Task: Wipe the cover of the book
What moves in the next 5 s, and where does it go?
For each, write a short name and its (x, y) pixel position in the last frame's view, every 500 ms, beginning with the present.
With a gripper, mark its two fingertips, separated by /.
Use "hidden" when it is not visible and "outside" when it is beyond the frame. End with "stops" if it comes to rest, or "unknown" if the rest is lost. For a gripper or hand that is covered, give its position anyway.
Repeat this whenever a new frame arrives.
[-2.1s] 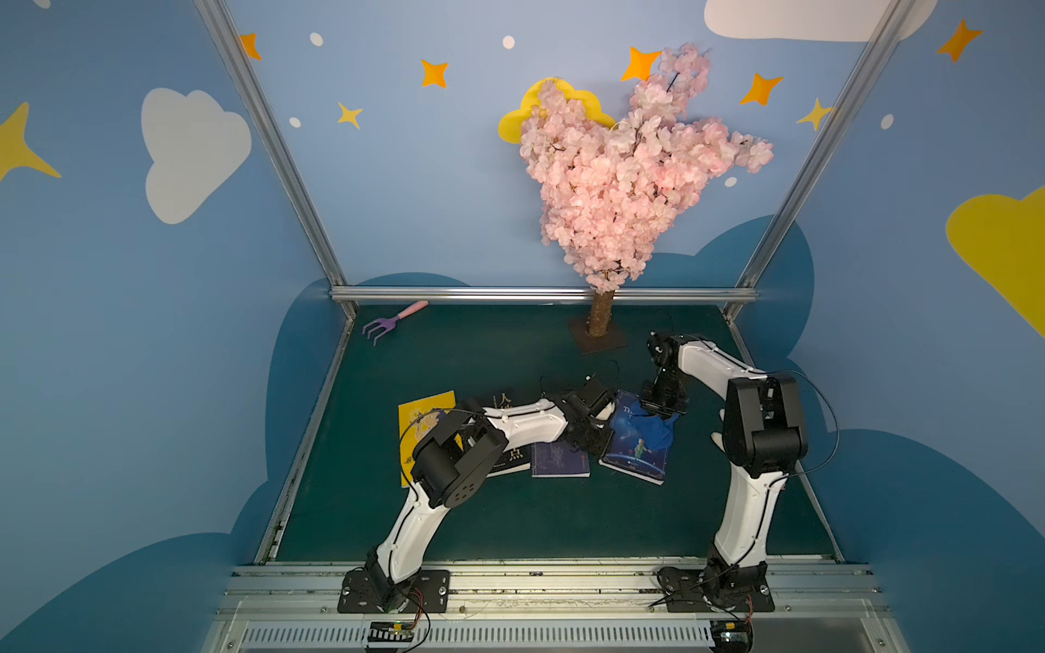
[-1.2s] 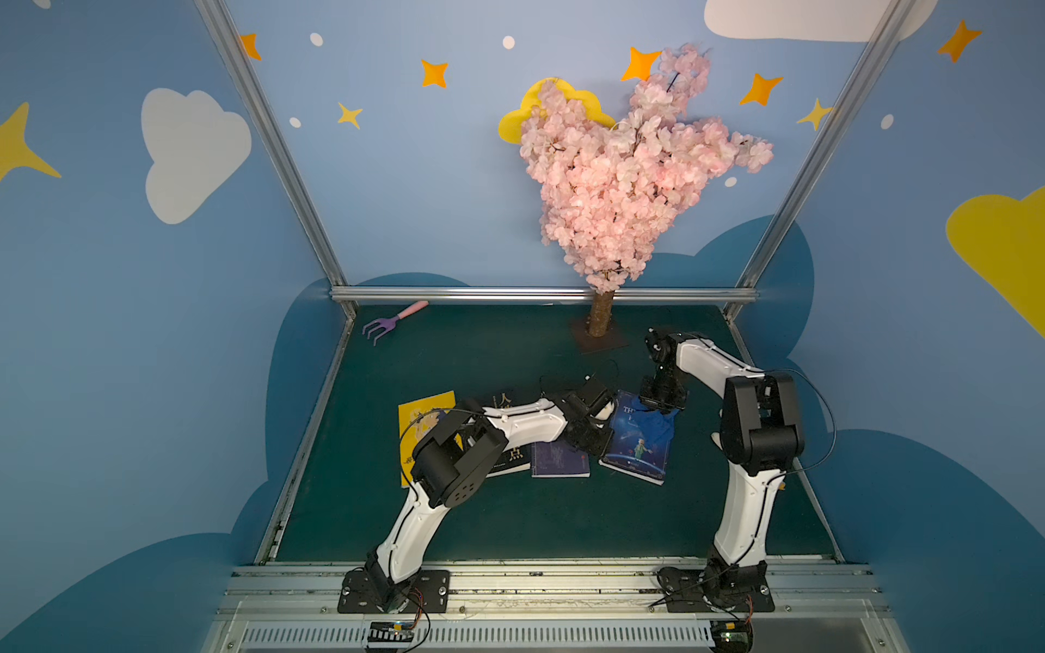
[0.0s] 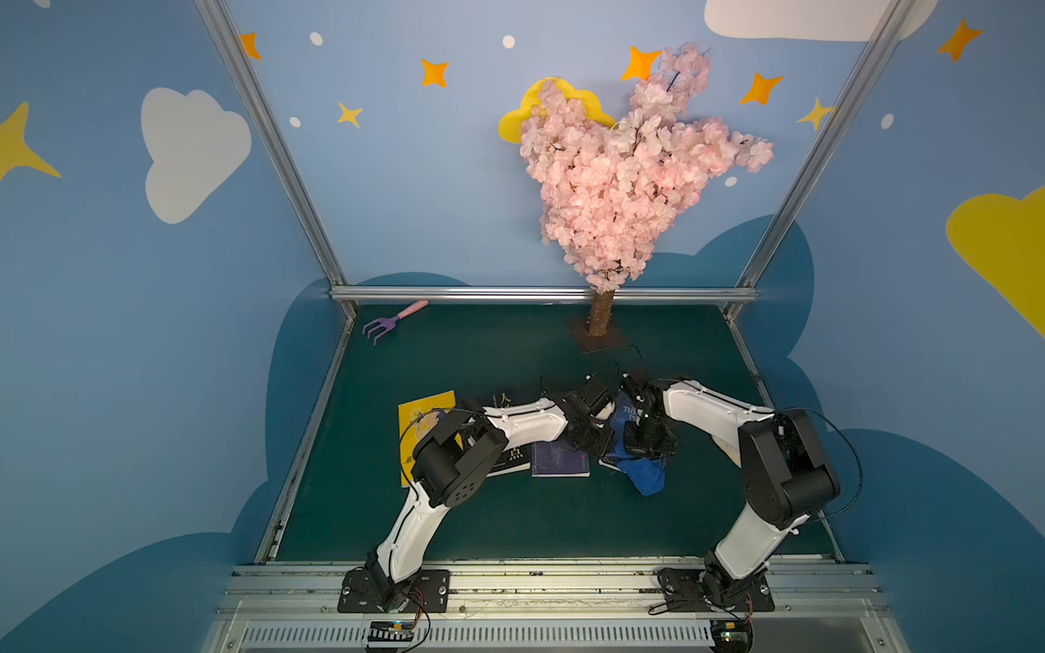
blue cloth: (643, 467) (646, 457) (650, 450) (654, 447) (649, 461) (649, 465) (659, 464) (657, 436) (651, 424) (644, 435) (637, 447)
right gripper: (645, 454)/(653, 455) (648, 444)/(656, 445) (652, 436)/(660, 437) (656, 432)/(664, 434) (651, 446)/(659, 448) (651, 452)/(659, 453) (661, 449)/(669, 451) (660, 422)/(668, 423) (653, 411)/(661, 413) (647, 422)/(655, 423) (641, 434)/(649, 436)

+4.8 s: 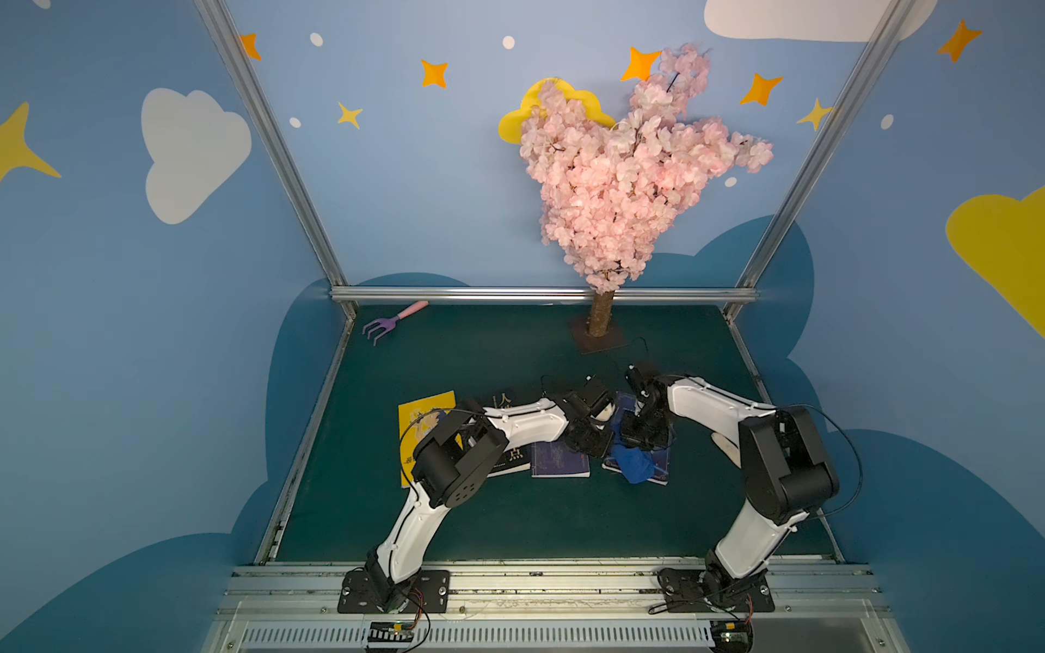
blue cloth: (632, 459) (647, 423) (655, 433) (674, 422) (683, 414) (659, 410) (649, 407) (650, 404) (629, 401) (550, 403) (533, 422)
black book with portrait: (495, 434) (495, 434) (495, 434) (494, 434) (493, 434) (493, 434) (492, 434) (496, 434) (504, 435) (518, 439) (520, 441)
left gripper: (614, 436)/(604, 455) (616, 438)/(606, 457) (619, 442)/(609, 460) (556, 433)/(547, 448) (503, 427)/(495, 440) (484, 432)/(477, 444) (467, 427)/(460, 438) (469, 423)/(463, 434) (481, 424)/(477, 433) (491, 428)/(488, 436) (491, 425)/(488, 433)
right gripper: (637, 446)/(645, 447) (650, 411)/(658, 413) (650, 431)/(658, 433) (654, 429)/(662, 432) (655, 427)/(663, 430) (649, 422)/(656, 428) (642, 419)/(649, 425) (643, 415)/(650, 422) (627, 407)/(634, 413) (554, 393)/(560, 398) (536, 414)/(544, 416)

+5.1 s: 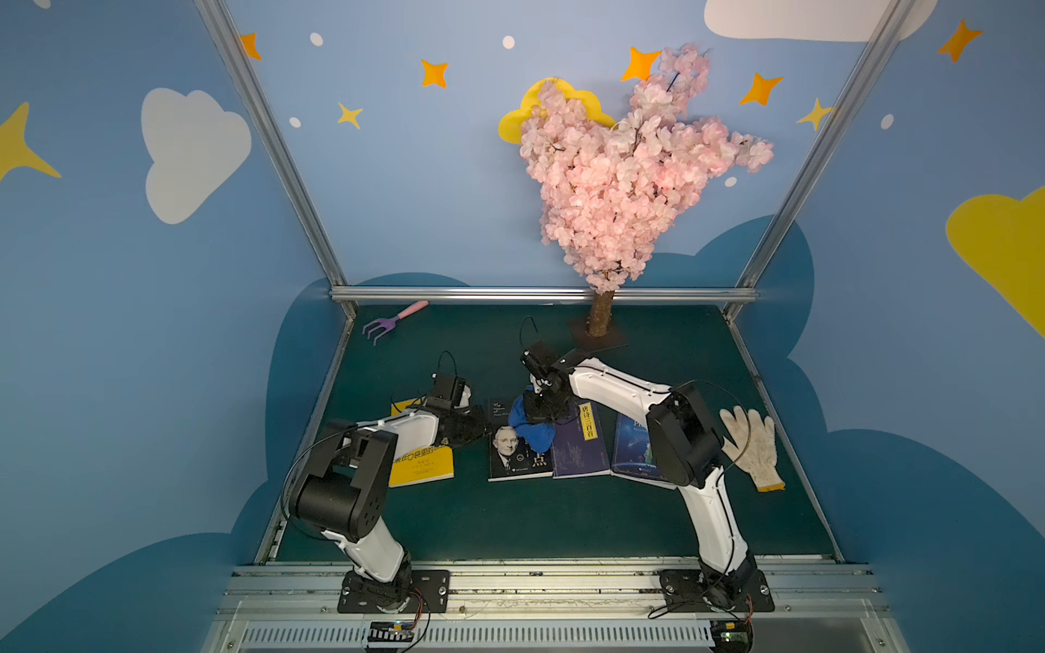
blue cloth: (531, 424) (529, 444) (532, 431) (529, 438) (530, 435) (530, 432) (532, 436) (528, 433) (529, 434) (525, 441) (523, 445)
right gripper: (534, 416)/(542, 418) (531, 434)/(539, 436) (532, 424)/(540, 426) (527, 428)/(536, 429) (528, 425)/(536, 427) (529, 423)/(537, 424) (528, 429)/(536, 430) (523, 422)/(531, 424) (527, 426)/(535, 427) (521, 432)/(529, 434) (522, 440)/(530, 442)

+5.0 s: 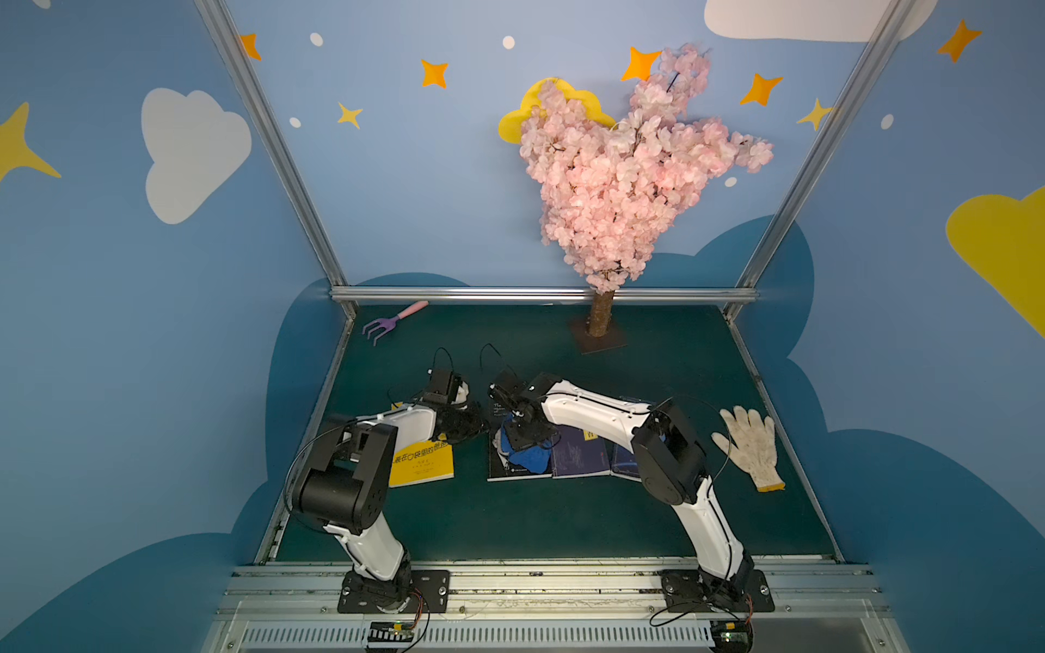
blue cloth: (524, 447) (513, 420) (520, 438) (514, 437) (518, 435) (534, 453) (532, 456) (525, 460) (529, 456) (534, 451) (511, 462)
right gripper: (522, 442)/(531, 444) (513, 410)/(521, 411) (522, 431)/(530, 433) (515, 431)/(523, 433) (519, 426)/(527, 427) (533, 445)/(542, 447) (531, 449)/(539, 451) (520, 453)/(528, 455) (526, 448)/(535, 449) (536, 443)/(544, 444) (509, 455)/(517, 457)

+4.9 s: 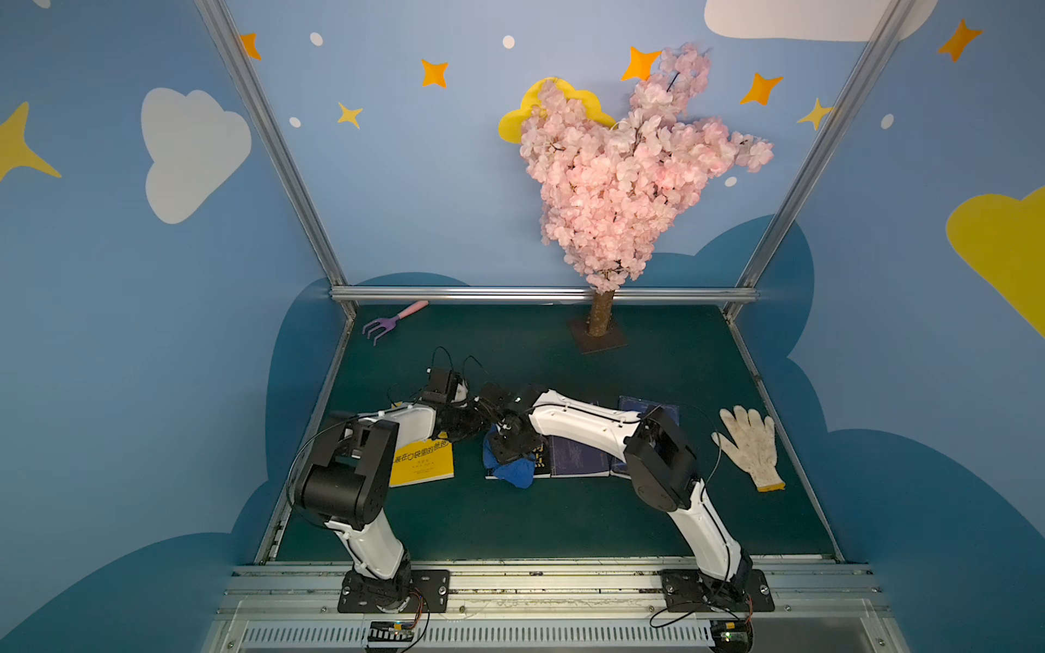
blue cloth: (509, 462) (519, 460) (526, 454) (516, 424) (505, 440) (506, 429) (500, 457) (529, 452) (529, 449) (534, 441) (529, 436)
right gripper: (508, 455)/(516, 457) (518, 452)/(526, 454) (529, 447)/(537, 449) (521, 412)/(529, 414) (511, 430)/(520, 431) (512, 419)/(520, 421) (505, 452)/(513, 454) (532, 444)/(540, 446) (534, 444)/(542, 446) (540, 434)/(548, 435) (529, 423)/(537, 424)

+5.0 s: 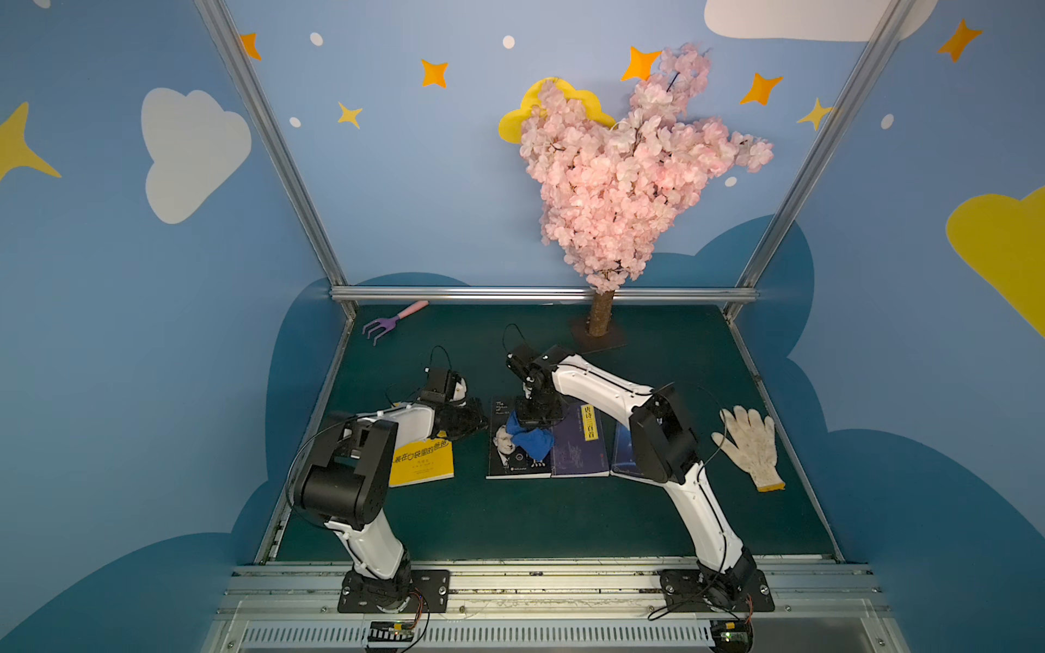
blue cloth: (529, 436) (534, 424) (536, 420) (575, 423) (589, 416) (588, 413) (589, 413) (591, 413) stops
yellow book: (420, 439) (420, 439) (420, 439) (420, 439) (420, 439) (420, 439) (420, 439) (420, 439) (452, 442) stops
left gripper: (490, 421)/(488, 429) (495, 416)/(493, 424) (498, 415)/(496, 423) (495, 413)/(492, 427) (445, 403)/(449, 420) (411, 407)/(417, 421) (408, 411)/(411, 423) (408, 411)/(411, 423) (434, 423)/(438, 436) stops
right gripper: (529, 423)/(537, 424) (537, 410)/(545, 411) (537, 408)/(545, 410) (568, 429)/(574, 432) (580, 433)/(586, 436) (580, 431)/(587, 434) (581, 431)/(588, 434) stops

